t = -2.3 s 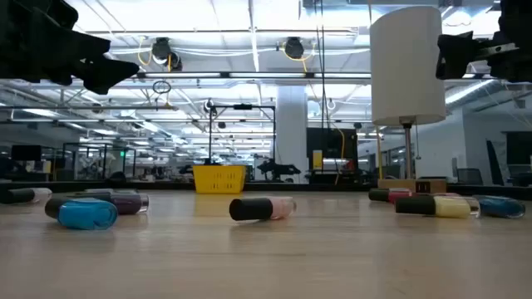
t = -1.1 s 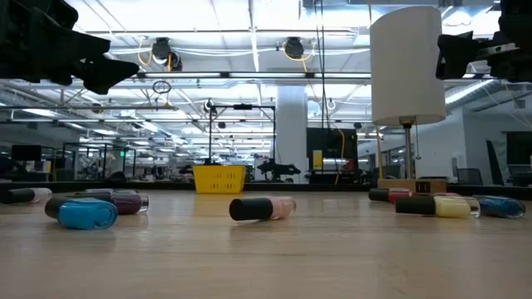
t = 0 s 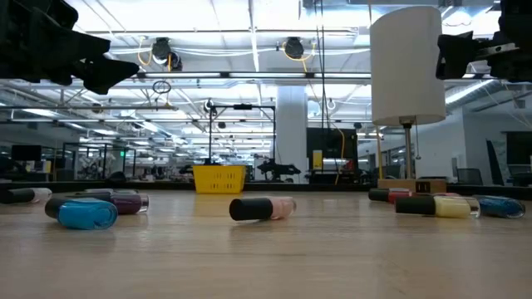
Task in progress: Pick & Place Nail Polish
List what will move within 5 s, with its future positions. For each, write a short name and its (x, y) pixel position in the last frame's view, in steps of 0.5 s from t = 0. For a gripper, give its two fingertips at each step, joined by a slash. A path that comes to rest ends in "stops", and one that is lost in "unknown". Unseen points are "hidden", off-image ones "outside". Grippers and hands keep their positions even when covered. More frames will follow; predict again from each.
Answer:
lavender-gray nail polish bottle: (386, 193) (386, 193) (386, 193) (386, 193) (386, 193) (386, 193) (386, 193) (386, 193) (386, 193) (385, 191) (379, 172)
robot's right gripper: (502, 27)/(441, 45) (502, 26)/(441, 45) (502, 26)/(441, 45) outside/(441, 33) outside/(428, 27) (408, 35)/(399, 61) (365, 131)/(370, 129) (376, 189)/(379, 184) (379, 201)/(380, 197) (377, 201)/(377, 201) (351, 166)/(351, 166)

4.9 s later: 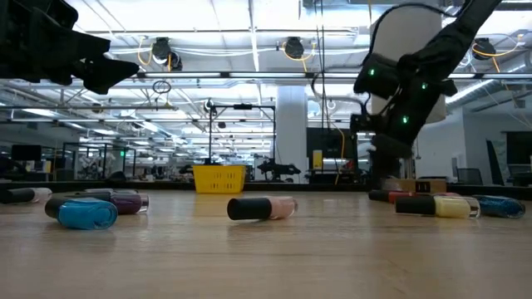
lavender-gray nail polish bottle: (382, 183) (366, 130) (349, 78) (338, 41) (328, 34) (318, 31) (321, 22) (322, 18) hidden hidden hidden
robot's left gripper: (140, 66)/(112, 45) (140, 66)/(112, 45) (141, 52)/(113, 26) (145, 52)/(133, 23) (171, 77)/(176, 54) (269, 44)/(281, 20) (318, 37)/(334, 12) (332, 43)/(348, 18) (333, 42)/(350, 20) (338, 36)/(345, 28) (338, 34)/(342, 29)
robot's right gripper: (360, 182)/(360, 182) (325, 101)/(325, 102) (321, 44)/(319, 47) (330, 18)/(328, 22) (320, 12)/(318, 15) (311, 7)/(309, 10) outside outside outside/(313, 0) outside/(313, 1) (313, 2)/(311, 7)

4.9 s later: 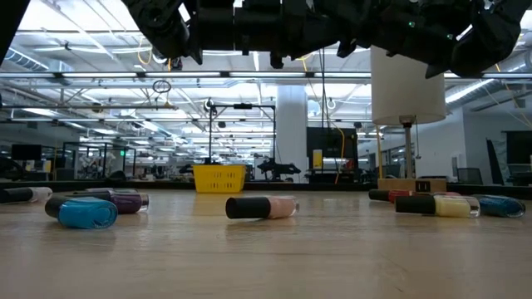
lavender-gray nail polish bottle: hidden (303, 20) (247, 72) (223, 155) hidden hidden hidden hidden hidden hidden hidden
dark red nail polish bottle: (391, 196) (391, 196) (391, 196) (391, 196) (391, 196) (391, 196) (391, 196) (391, 196) (377, 183) (337, 82) (319, 44)
robot's left gripper: (339, 34)/(343, 29) (313, 46)/(318, 43) (240, 120)/(245, 119) (222, 168)/(229, 167) (214, 171)/(231, 170) (238, 116)/(256, 110) (262, 77)/(278, 68) (265, 75)/(281, 66) (262, 84)/(278, 76) (268, 82)/(280, 71) (300, 53)/(308, 41)
robot's right gripper: (313, 2)/(311, 5) outside/(311, 18) (334, 28)/(335, 42) (334, 34)/(335, 47) (334, 38)/(335, 51) (350, 105)/(353, 115) (384, 179)/(389, 181) (379, 205)/(383, 203) (364, 196)/(364, 195) (316, 62)/(317, 63) (304, 19)/(303, 23)

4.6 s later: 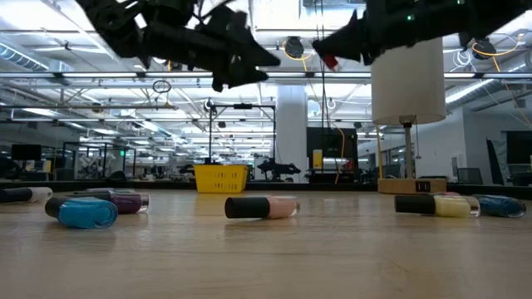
dark red nail polish bottle: (327, 57) (317, 40) (314, 32) (314, 31) hidden hidden hidden hidden hidden (312, 27) (266, 47)
robot's left gripper: (272, 72)/(281, 58) (306, 54)/(315, 42) (313, 49)/(323, 36) (319, 34)/(324, 23) (324, 55)/(332, 41) (331, 50)/(341, 36) (334, 45)/(340, 34) (334, 38)/(339, 30) (335, 36)/(337, 31) (333, 36)/(336, 31) (273, 76)/(277, 75)
robot's right gripper: (313, 44)/(314, 46) (302, 21)/(302, 25) (303, 16)/(302, 20) (303, 15)/(302, 19) (304, 13)/(303, 17) (303, 15)/(302, 18) (303, 15)/(302, 19) (303, 15)/(302, 19) (302, 20)/(302, 23) (310, 6)/(306, 21) (339, 22)/(338, 32)

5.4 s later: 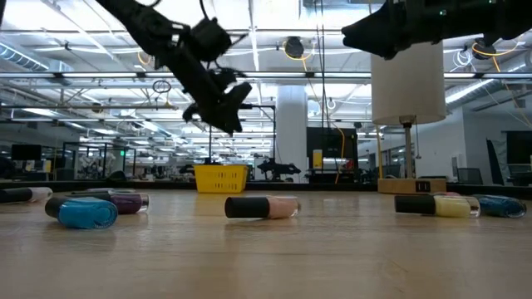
coral pink nail polish bottle: (437, 201) (437, 201) (437, 201) (437, 201) (437, 201) (437, 201) (427, 190) (381, 136) (347, 49) (343, 31) (343, 28)
robot's left gripper: (235, 136)/(240, 135) (221, 168)/(227, 167) (217, 164)/(236, 162) (244, 117)/(262, 108) (259, 102)/(276, 90) (259, 100)/(277, 89) (259, 100)/(276, 89) (259, 101)/(277, 89) (282, 63)/(294, 44) (328, 51)/(344, 31) (348, 40)/(364, 19)
robot's right gripper: (342, 32)/(342, 42) (342, 32)/(342, 41) (343, 35)/(342, 44) (389, 98)/(373, 107) (441, 185)/(412, 181) (441, 211)/(417, 205) (418, 206)/(413, 204) (346, 105)/(343, 107) (334, 26)/(334, 28) (336, 16)/(334, 19) (336, 14)/(335, 18)

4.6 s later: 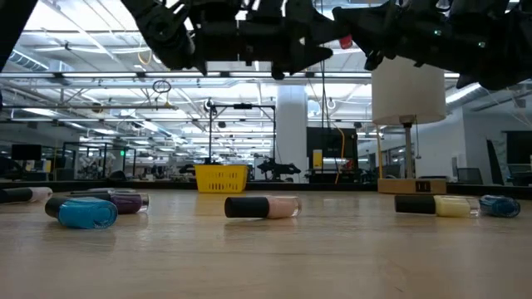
coral pink nail polish bottle: (343, 29) (343, 28) (343, 27) (343, 28) (339, 28) (334, 27) (289, 58) (237, 107) (227, 144) (228, 145) hidden
robot's left gripper: (334, 52)/(350, 33) (347, 41)/(364, 20) (347, 48)/(364, 30) (347, 48)/(358, 36) (352, 42)/(356, 37) (341, 44)/(346, 40) (293, 73)/(297, 71) (235, 137)/(240, 136) (228, 156)/(235, 154) (223, 159)/(239, 154) (222, 159)/(241, 153)
robot's right gripper: (336, 15)/(335, 19) (336, 14)/(335, 18) (337, 12)/(335, 16) (336, 13)/(335, 17) (336, 14)/(335, 18) (337, 11)/(331, 28) (344, 22)/(338, 43) (347, 31)/(344, 48) (346, 34)/(344, 51) (346, 35)/(344, 52) (347, 52)/(343, 67)

